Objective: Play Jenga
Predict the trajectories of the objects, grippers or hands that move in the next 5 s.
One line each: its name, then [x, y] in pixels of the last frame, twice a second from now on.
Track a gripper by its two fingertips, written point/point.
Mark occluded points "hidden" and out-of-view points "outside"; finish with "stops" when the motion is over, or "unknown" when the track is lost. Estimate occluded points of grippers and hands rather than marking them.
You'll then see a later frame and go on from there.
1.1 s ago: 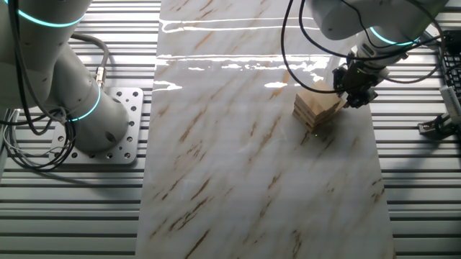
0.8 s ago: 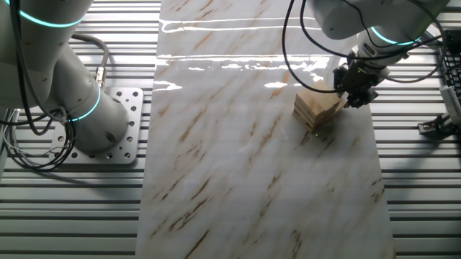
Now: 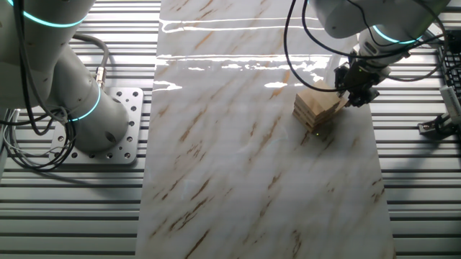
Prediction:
wooden Jenga block: [337, 106] [339, 104] [339, 104] [340, 103] [341, 102] [343, 102] [343, 101] [345, 99] [348, 97] [352, 93] [351, 93]
gripper: [341, 100]/[346, 105] [342, 99]/[348, 104] [342, 98]/[348, 104] [343, 97]/[349, 103] [344, 97]/[350, 102] [345, 96]/[351, 101] [346, 95]/[352, 101] [348, 94]/[354, 100] [352, 91]/[358, 96] [356, 86]/[362, 92] [355, 86]/[361, 92]

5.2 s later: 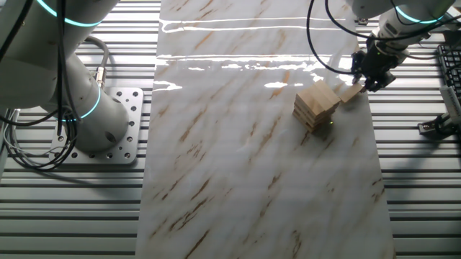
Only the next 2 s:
gripper: [356, 86]/[361, 92] [355, 86]/[361, 92] [353, 84]/[363, 93] [348, 76]/[372, 98] [348, 76]/[371, 97]

